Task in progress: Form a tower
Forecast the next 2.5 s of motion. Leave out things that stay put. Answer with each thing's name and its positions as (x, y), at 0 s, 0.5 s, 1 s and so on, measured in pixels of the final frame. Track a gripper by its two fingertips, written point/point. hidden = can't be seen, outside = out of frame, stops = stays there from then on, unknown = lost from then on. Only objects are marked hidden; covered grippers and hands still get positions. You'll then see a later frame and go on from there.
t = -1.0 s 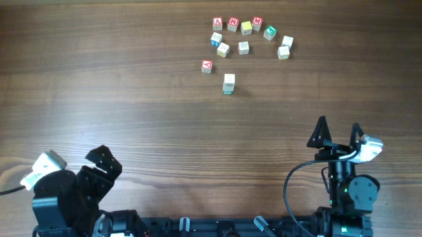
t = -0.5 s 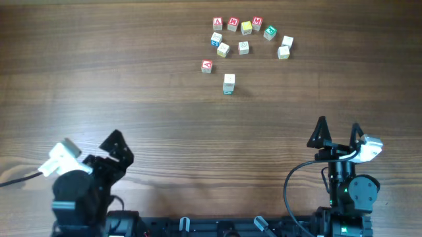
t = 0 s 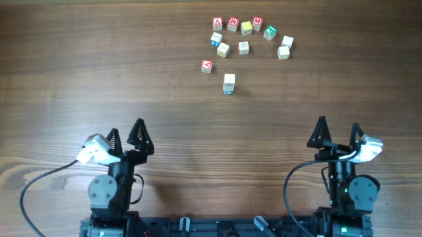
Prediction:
left gripper: (114, 128)/(140, 118) (117, 126)/(148, 122) stops

